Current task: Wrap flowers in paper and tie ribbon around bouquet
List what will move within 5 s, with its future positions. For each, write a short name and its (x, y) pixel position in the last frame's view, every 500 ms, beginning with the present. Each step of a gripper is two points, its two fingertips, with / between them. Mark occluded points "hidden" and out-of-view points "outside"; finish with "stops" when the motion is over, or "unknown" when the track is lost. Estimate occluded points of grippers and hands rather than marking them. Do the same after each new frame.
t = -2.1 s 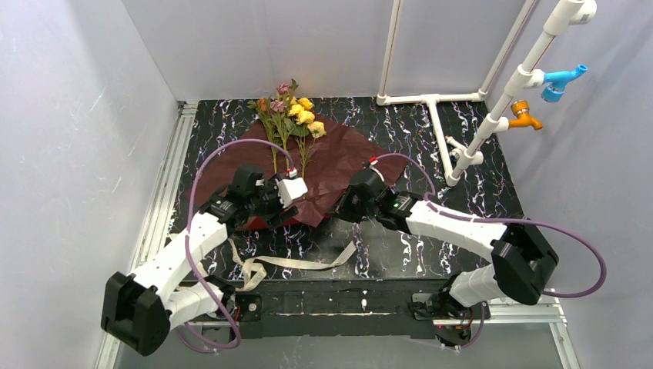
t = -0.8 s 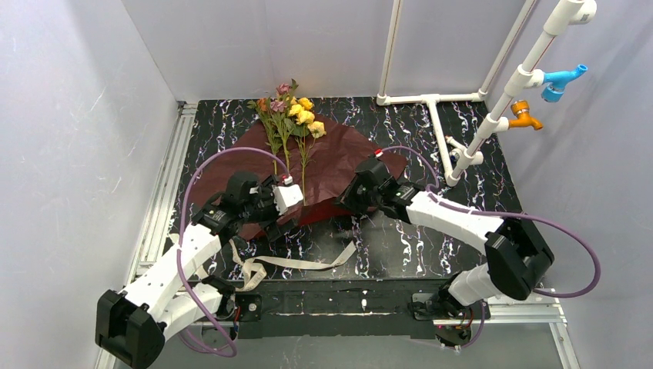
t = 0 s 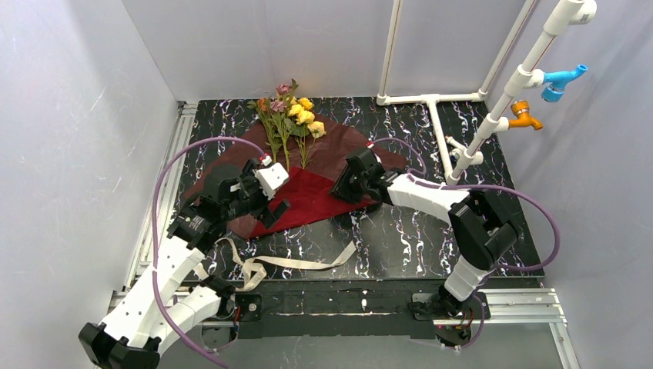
left gripper: (287, 205)/(272, 191) (293, 211)/(284, 202) (298, 210)/(290, 205) (293, 212)/(283, 212) (281, 221)/(270, 226) (270, 229)/(257, 240) (260, 246)/(249, 256) (253, 251)/(244, 257) (253, 247)/(243, 254) (254, 241)/(244, 249) (255, 237)/(245, 246)
right gripper: (332, 193)/(341, 199) (332, 190)/(342, 197) (331, 185)/(342, 191) (319, 187)/(330, 190) (299, 194)/(310, 196) (281, 201)/(292, 202) (285, 203)/(295, 203) (286, 203)/(296, 203) (284, 212)/(295, 212) (283, 223)/(294, 223) (279, 229)/(290, 227)

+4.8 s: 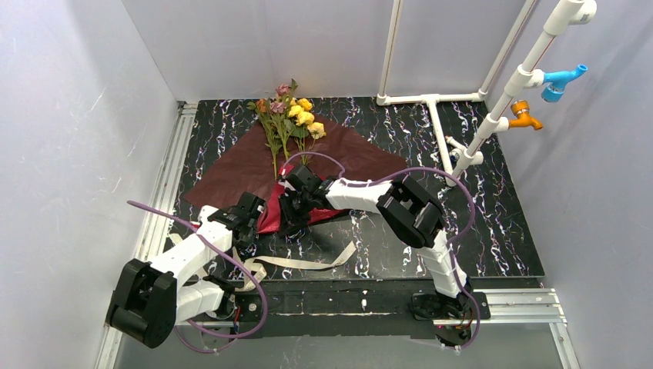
red and maroon wrapping paper: (294, 174) (294, 174) (294, 174) (294, 174) (295, 172) (302, 170) (313, 169) (321, 169) stops
left gripper: (255, 237)/(245, 247) (255, 236)/(245, 245) (255, 235)/(245, 244) (256, 232)/(246, 242) (261, 217)/(253, 227) (273, 207)/(265, 216) (288, 202)/(280, 207) (303, 199)/(295, 203) (317, 205)/(308, 210) stops
right gripper: (282, 230)/(293, 230) (276, 226)/(287, 223) (271, 226)/(282, 223) (274, 225)/(284, 223) (277, 212)/(287, 211) (294, 198)/(304, 198) (319, 184)/(329, 184) (337, 167)/(348, 170) (342, 144)/(353, 152) (341, 153)/(351, 160) (339, 159)/(348, 165)

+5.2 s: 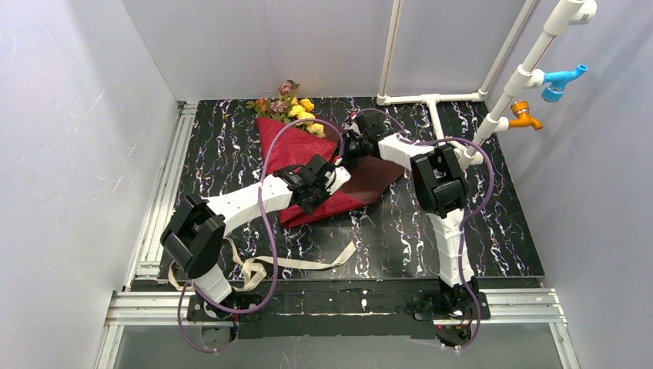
left gripper: (322, 205)/(312, 211) (328, 201)/(314, 212) (317, 201)/(305, 206) (300, 209)/(292, 205) (298, 215)/(291, 211) (299, 215)/(291, 212) (297, 209)/(289, 207) (293, 196)/(285, 195) (282, 183)/(275, 181) (271, 161)/(264, 161) (263, 143)/(255, 144)
right gripper: (338, 158)/(346, 164) (336, 153)/(344, 158) (329, 153)/(339, 156) (324, 155)/(335, 157) (327, 156)/(342, 158) (323, 169)/(341, 171) (310, 190)/(323, 191) (308, 198)/(321, 197) stops

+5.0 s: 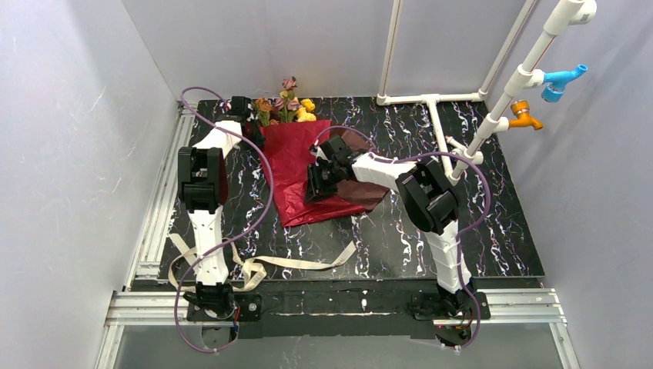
red and maroon wrapping paper: (325, 171) (323, 171) (321, 171) (322, 171) (321, 171) (322, 171) (323, 172) (324, 173) (319, 173) (309, 172) (305, 171)
left gripper: (262, 143)/(255, 144) (250, 131)/(243, 134) (242, 130)/(234, 134) (293, 146)/(282, 149) (327, 189)/(317, 187) (331, 192)/(321, 189) (329, 189)/(319, 185) (327, 185)/(316, 182) (325, 184)/(315, 180) (324, 183)/(314, 180) (316, 187)/(306, 185)
right gripper: (307, 200)/(319, 198) (307, 200)/(319, 198) (300, 191)/(315, 190) (332, 185)/(348, 188) (377, 190)/(390, 199) (373, 188)/(386, 197) (379, 187)/(390, 195) (386, 186)/(393, 192) (379, 177)/(386, 181) (346, 166)/(354, 169) (331, 164)/(339, 167)

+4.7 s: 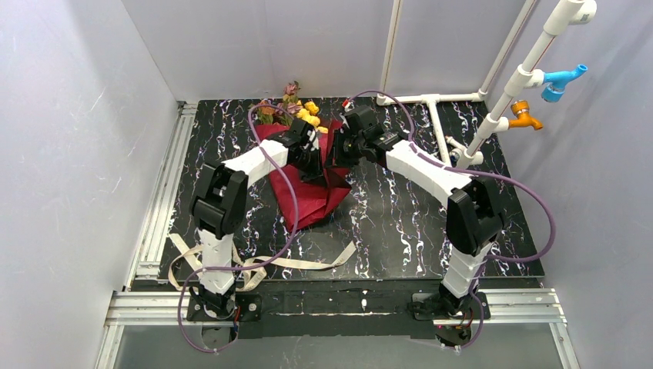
left gripper: (323, 182)/(313, 179) (311, 190)/(301, 188) (315, 206)/(305, 203) (319, 215)/(309, 211) (314, 213)/(304, 210) (288, 188)/(278, 190) (290, 196)/(281, 196) (289, 194)/(280, 196) (287, 166)/(275, 172) (285, 152)/(274, 156) (284, 149)/(273, 153)
right gripper: (331, 162)/(339, 165) (331, 165)/(339, 168) (331, 163)/(339, 166) (329, 162)/(338, 165) (324, 161)/(333, 163) (309, 160)/(319, 162) (300, 164)/(309, 166) (291, 169)/(301, 170) (288, 172)/(299, 172) (289, 174)/(300, 173) (291, 177)/(303, 177)

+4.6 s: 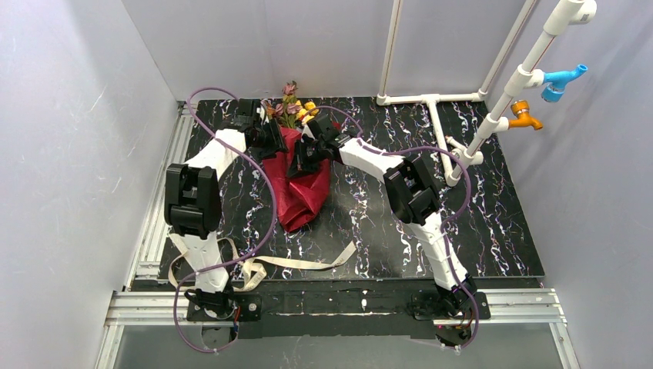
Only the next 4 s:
left gripper: (285, 150)/(273, 154) (283, 149)/(272, 153) (282, 149)/(272, 151) (281, 148)/(271, 150) (281, 153)/(271, 155) (280, 147)/(270, 150) (276, 148)/(264, 153) (295, 179)/(283, 182) (303, 209)/(292, 210)
right gripper: (289, 174)/(300, 173) (291, 178)/(303, 178) (293, 182)/(306, 183) (296, 186)/(310, 188) (304, 201)/(317, 201) (307, 208)/(320, 207) (305, 207)/(319, 206) (305, 205)/(318, 205) (305, 200)/(318, 200)

